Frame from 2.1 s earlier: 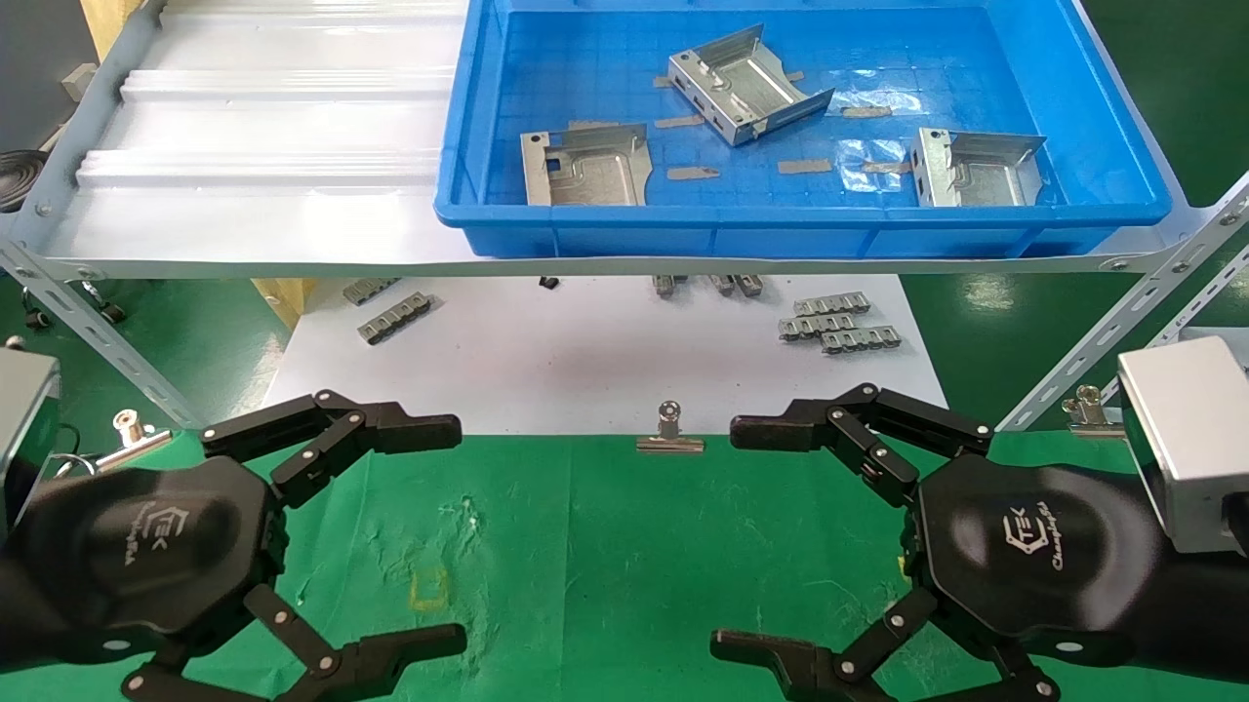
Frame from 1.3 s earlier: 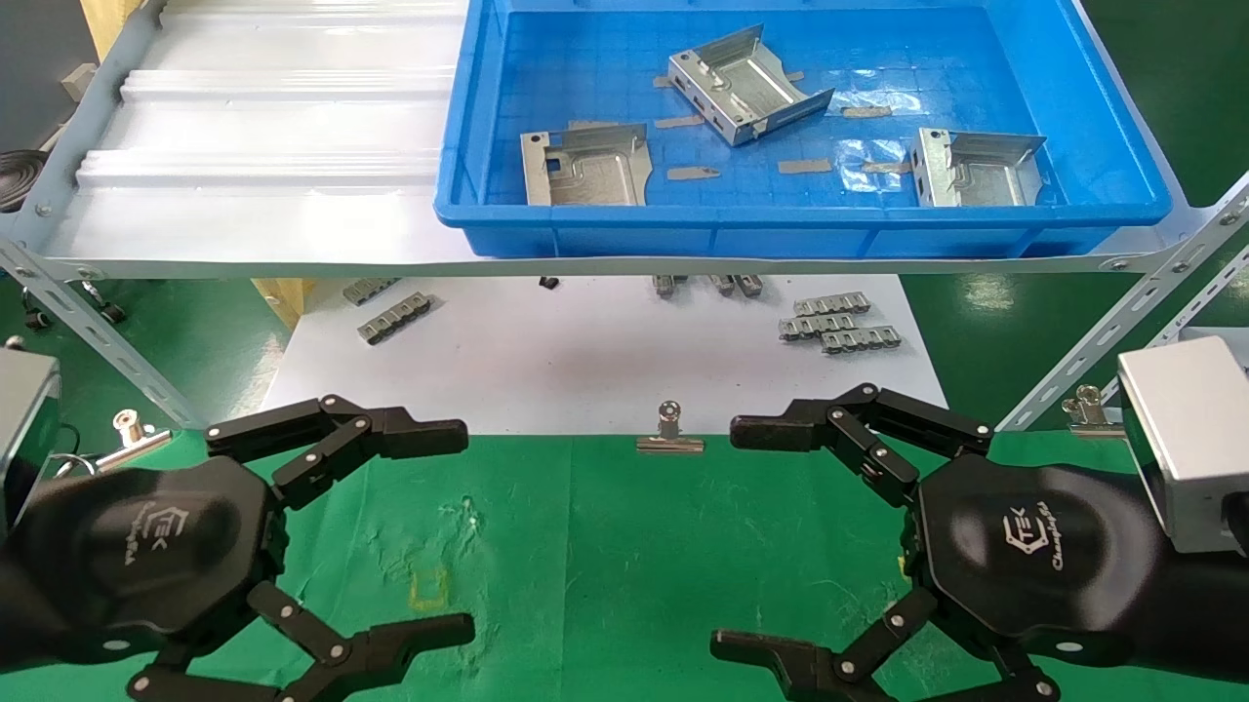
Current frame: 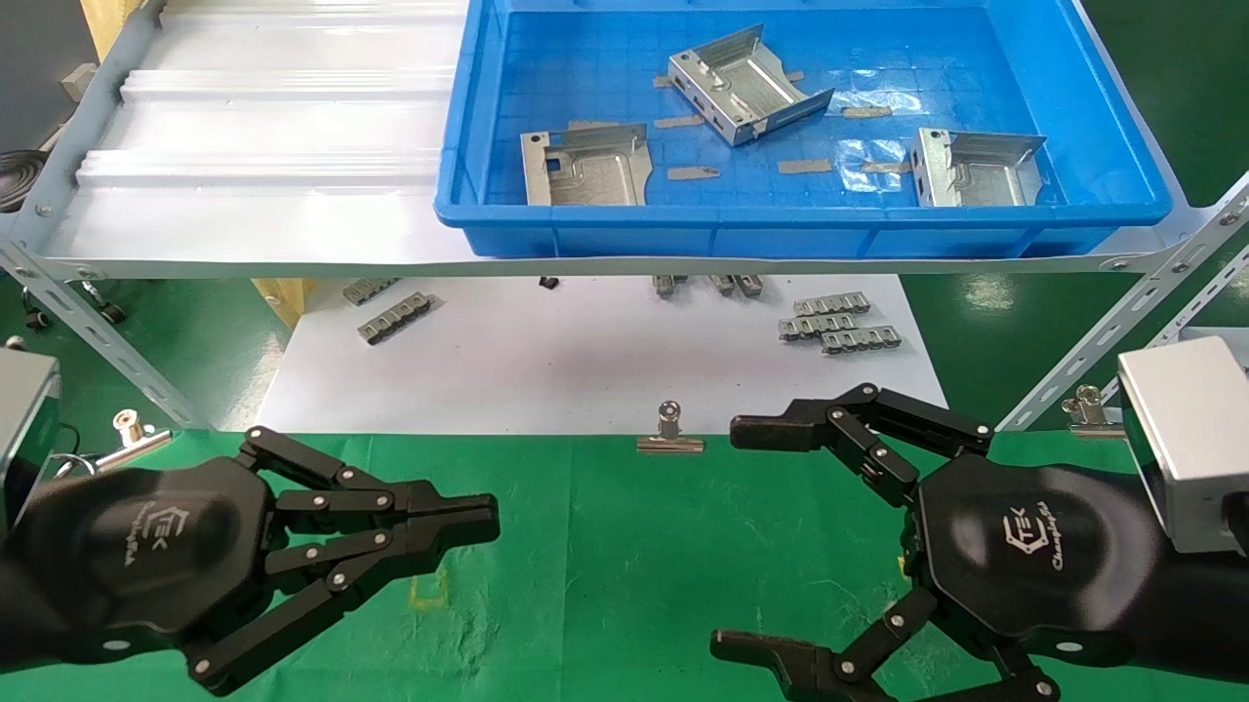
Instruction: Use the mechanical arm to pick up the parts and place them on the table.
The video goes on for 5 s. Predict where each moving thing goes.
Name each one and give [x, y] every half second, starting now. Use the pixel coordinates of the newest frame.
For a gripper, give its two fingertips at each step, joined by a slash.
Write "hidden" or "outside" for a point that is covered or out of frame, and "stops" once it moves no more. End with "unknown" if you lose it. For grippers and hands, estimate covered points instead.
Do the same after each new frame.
silver sheet-metal bracket: [747, 86] [747, 86] [747, 86] [747, 86] [747, 86] [747, 86] [744, 33] [781, 0] [811, 143] [842, 379] [904, 566]
right gripper: [732, 433]/[712, 644] [740, 195]/[677, 333] [724, 145]/[676, 241] [708, 95]/[674, 149] [695, 69]/[674, 93] [687, 82]/[677, 92] [687, 29]/[677, 39] [751, 0]/[740, 0] [787, 137]/[745, 169] [822, 392]/[788, 424] [872, 589]/[851, 617]

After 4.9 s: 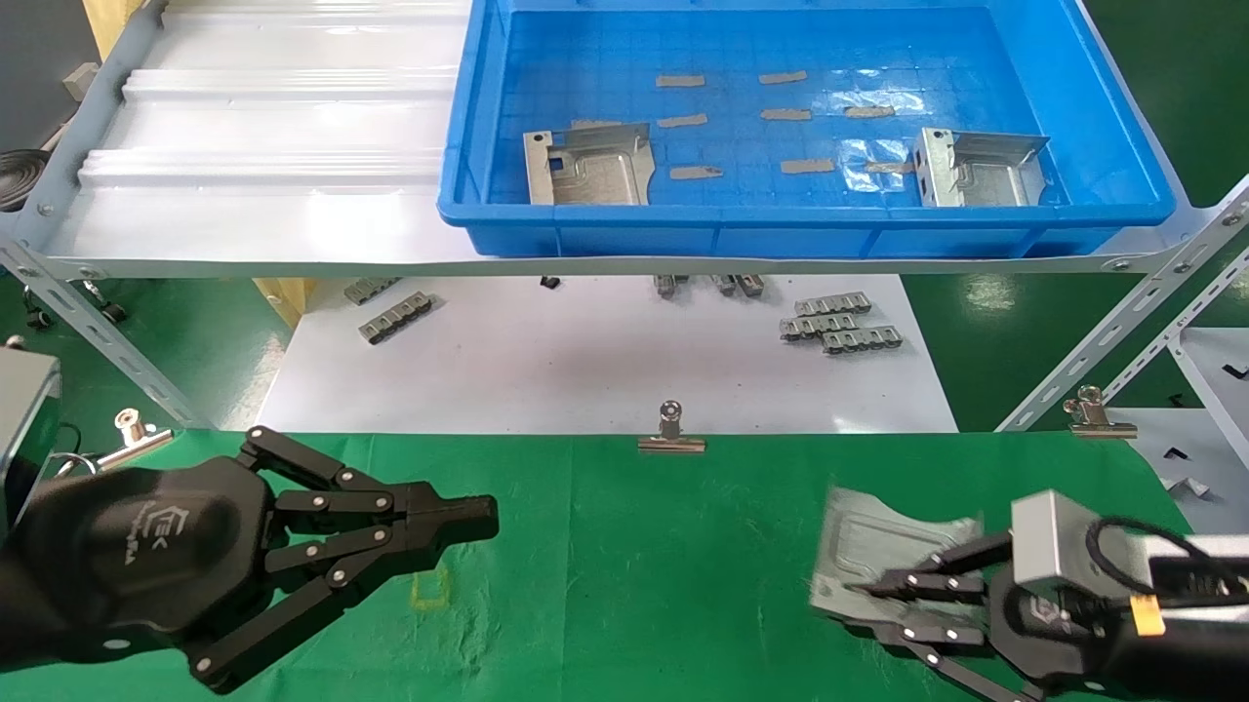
silver sheet-metal bracket: [894, 564] [944, 575] [947, 555] [941, 539] [937, 552] [956, 556] [943, 560] stops
right gripper: [861, 587]/[839, 616] [915, 595]/[896, 618] [920, 568]/[897, 589] [915, 546]/[889, 567] [909, 564]/[883, 584] [929, 575]/[908, 599] [919, 577]/[900, 603] [917, 571]/[898, 599] [900, 536]/[892, 593] [870, 439]/[839, 526] [800, 447]/[771, 573]

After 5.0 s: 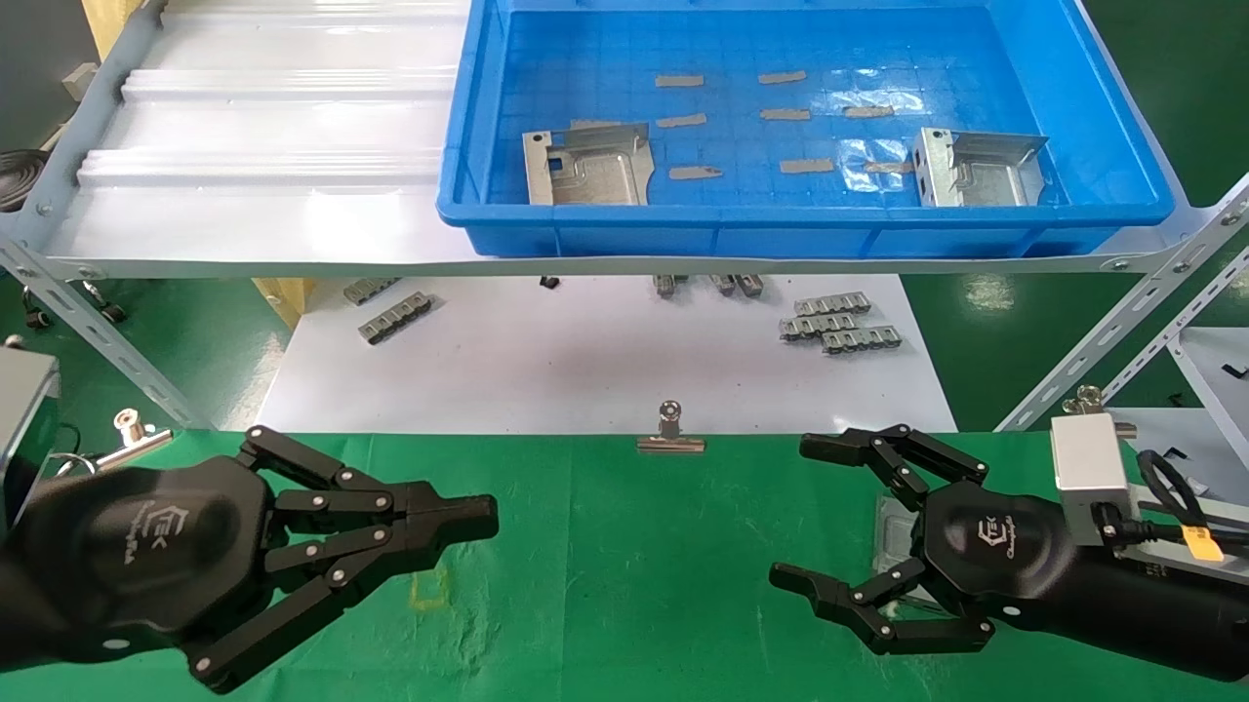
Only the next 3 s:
left gripper: [496, 509]/[496, 526] [496, 509]/[496, 526] [491, 498]/[492, 542] [480, 470]/[483, 579] [469, 442]/[474, 617] [463, 434]/[469, 629] [459, 431]/[465, 636]
right gripper: [800, 447]/[771, 573] [803, 440]/[772, 568] [785, 434]/[757, 577] [766, 431]/[742, 597] [747, 428]/[727, 616] [737, 431]/[718, 632] [730, 437]/[710, 647]

